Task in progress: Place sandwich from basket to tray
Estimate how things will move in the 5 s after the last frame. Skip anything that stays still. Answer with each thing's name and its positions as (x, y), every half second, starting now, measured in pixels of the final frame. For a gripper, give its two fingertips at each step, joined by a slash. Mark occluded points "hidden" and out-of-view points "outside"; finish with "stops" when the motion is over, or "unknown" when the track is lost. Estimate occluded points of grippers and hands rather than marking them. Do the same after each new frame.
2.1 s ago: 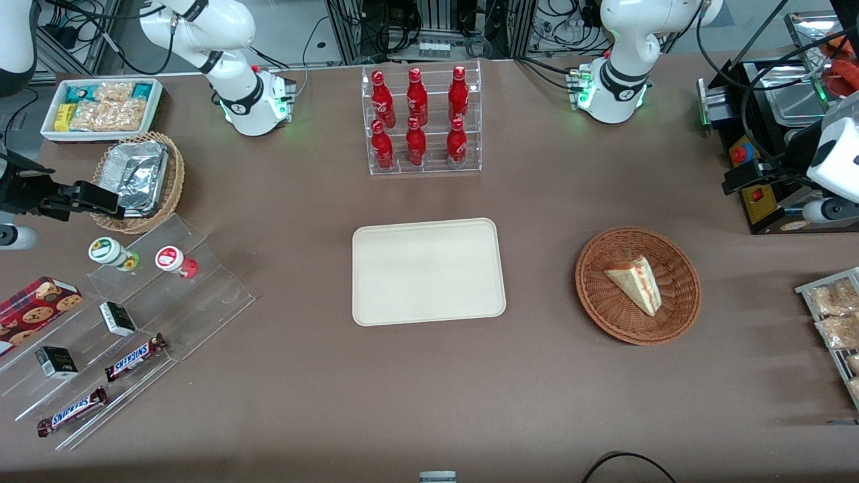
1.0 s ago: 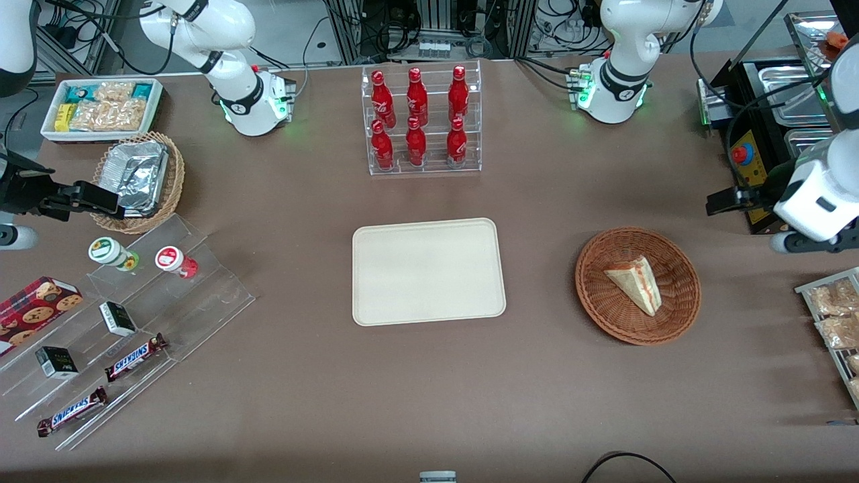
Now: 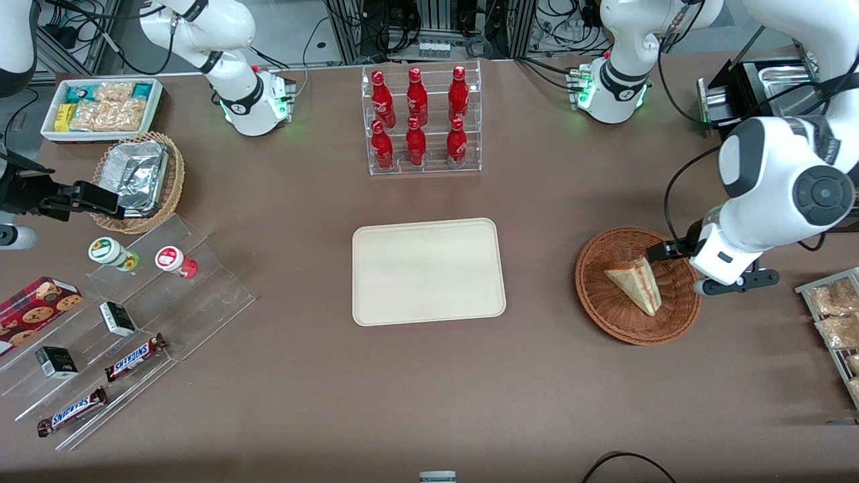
triangular sandwich: (638, 283) (638, 283) (638, 283) (638, 283) (638, 283) (638, 283) (638, 286) (618, 287) (591, 286) (562, 285) (507, 280)
gripper: (653, 258)/(695, 250) (642, 270)/(678, 257) (636, 278)/(663, 255) (626, 280)/(651, 256) (622, 281)/(647, 258) (619, 286)/(643, 264) (627, 281)/(638, 272) (635, 269)/(642, 264) (609, 269)/(615, 266) (554, 266)/(561, 264) (492, 263)/(499, 262)

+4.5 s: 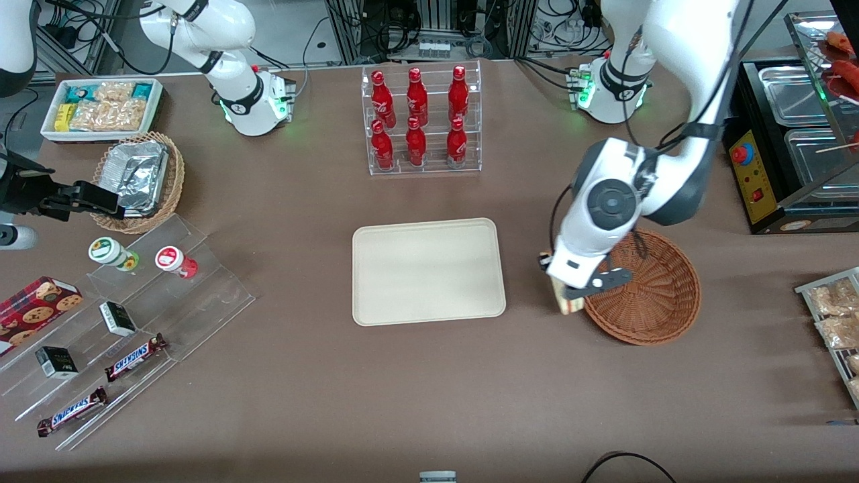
triangular sandwich: (566, 286) (511, 281) (456, 275) (436, 272) stops
gripper: (558, 266)/(565, 264) (496, 263)/(503, 262) (455, 260)/(462, 259) (433, 257)/(440, 256) (425, 256)/(432, 255) (425, 256)/(432, 255) (421, 258)/(438, 255) (406, 261)/(442, 255) (407, 255)/(445, 249) (411, 249)/(451, 242) (454, 262)/(497, 255)

